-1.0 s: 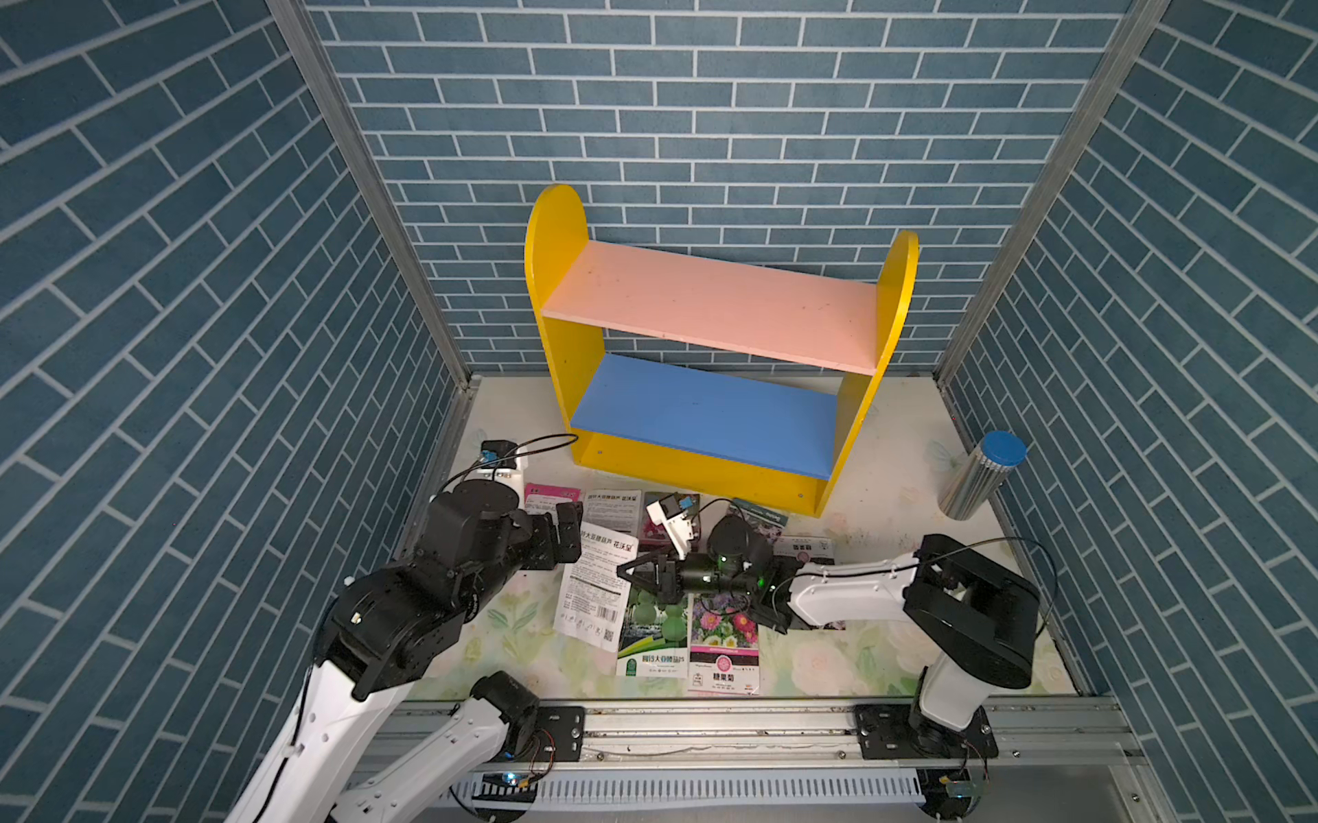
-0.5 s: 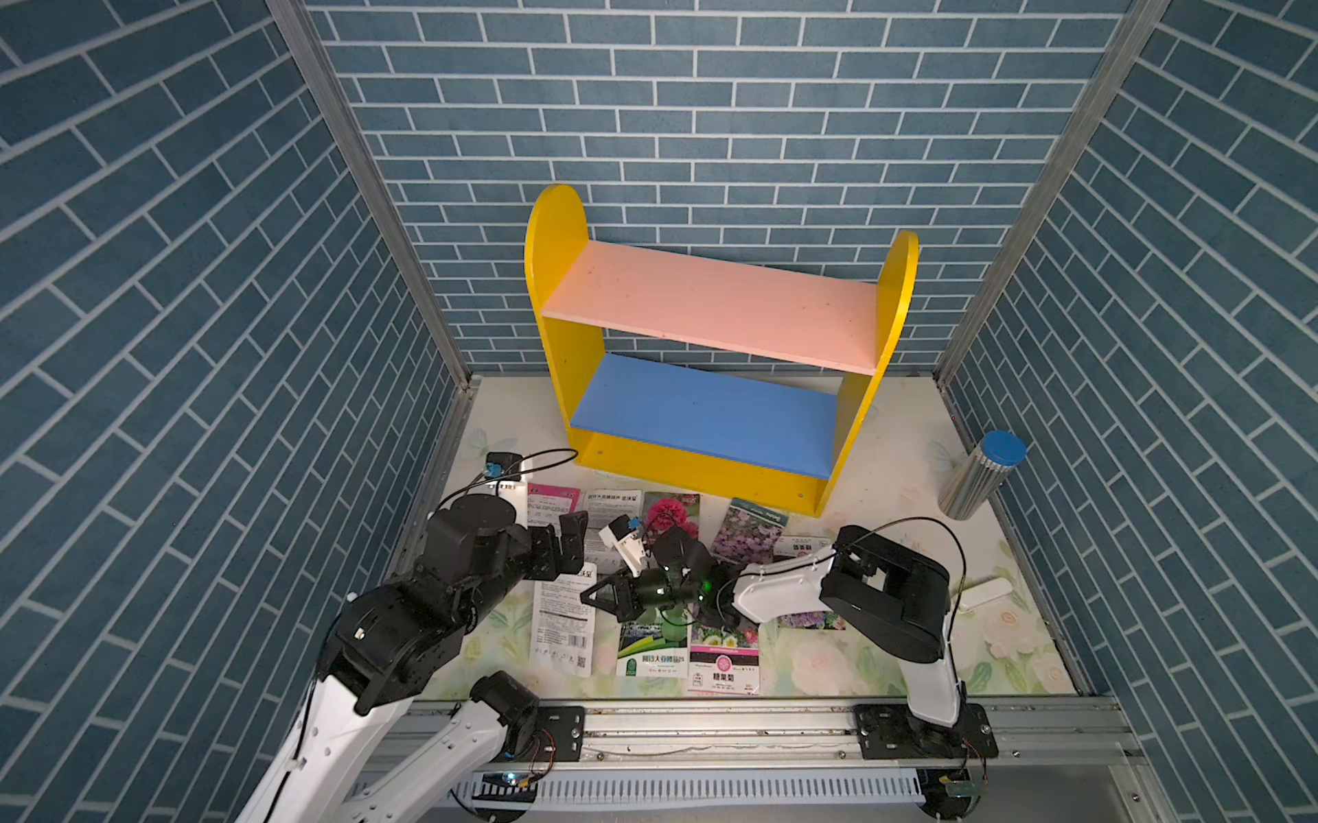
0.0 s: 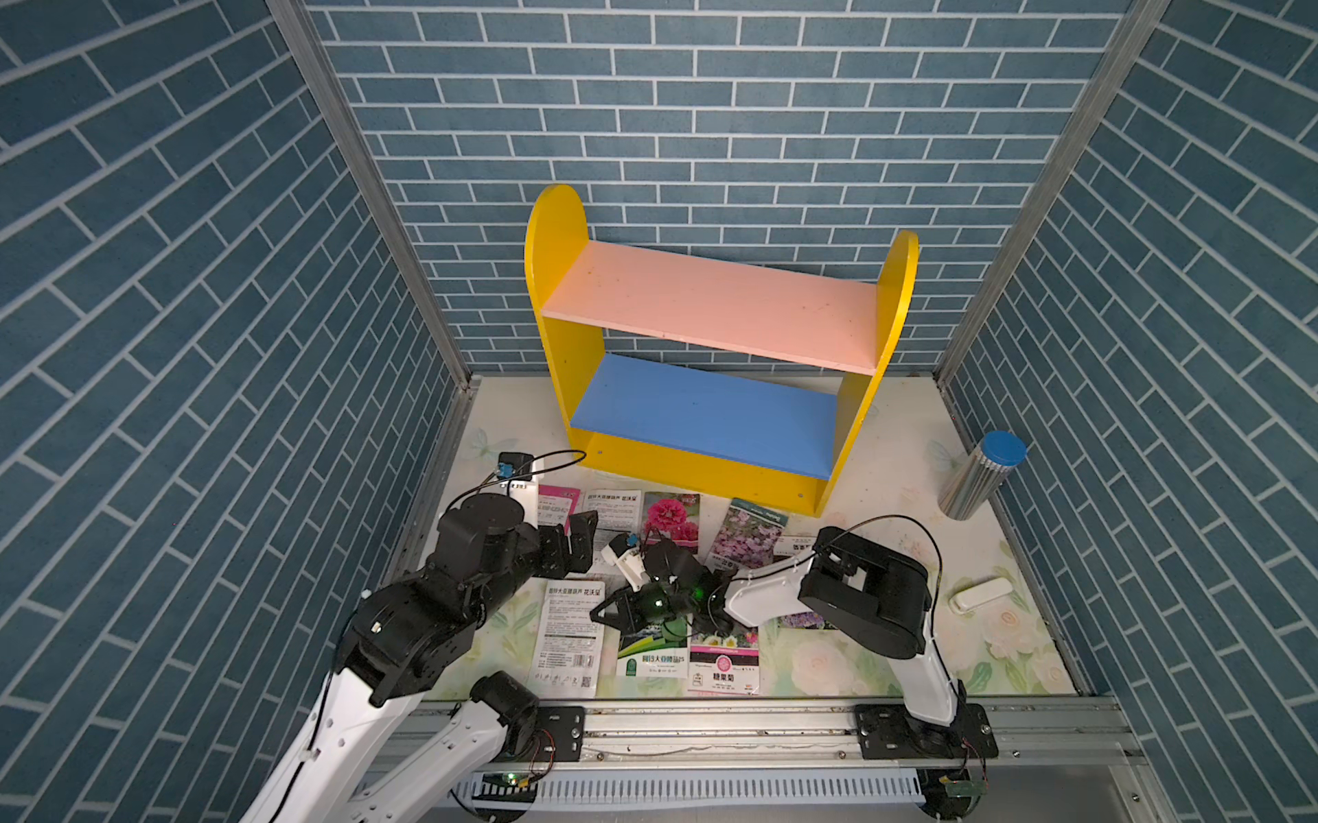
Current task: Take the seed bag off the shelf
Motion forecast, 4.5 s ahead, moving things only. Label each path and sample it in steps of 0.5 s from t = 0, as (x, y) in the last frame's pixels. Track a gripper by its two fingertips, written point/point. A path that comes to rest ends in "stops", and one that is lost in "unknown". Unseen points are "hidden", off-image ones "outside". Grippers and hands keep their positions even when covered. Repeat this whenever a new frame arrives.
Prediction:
robot's left gripper: (535, 512)/(597, 517) (539, 513)/(601, 517) (543, 504)/(604, 508) (538, 493)/(600, 491) (516, 489)/(580, 484) (510, 480)/(574, 473) (501, 493)/(560, 482) (495, 497)/(552, 487) (507, 493)/(561, 488) (509, 483)/(562, 480)
robot's right gripper: (590, 618)/(592, 617) (598, 611)/(614, 602) (598, 604)/(630, 574) (662, 572)/(698, 535) (746, 531)/(791, 508) (801, 512)/(855, 498) (868, 508)/(926, 509) (867, 495)/(921, 494) (855, 482)/(906, 474) (854, 485)/(905, 477)

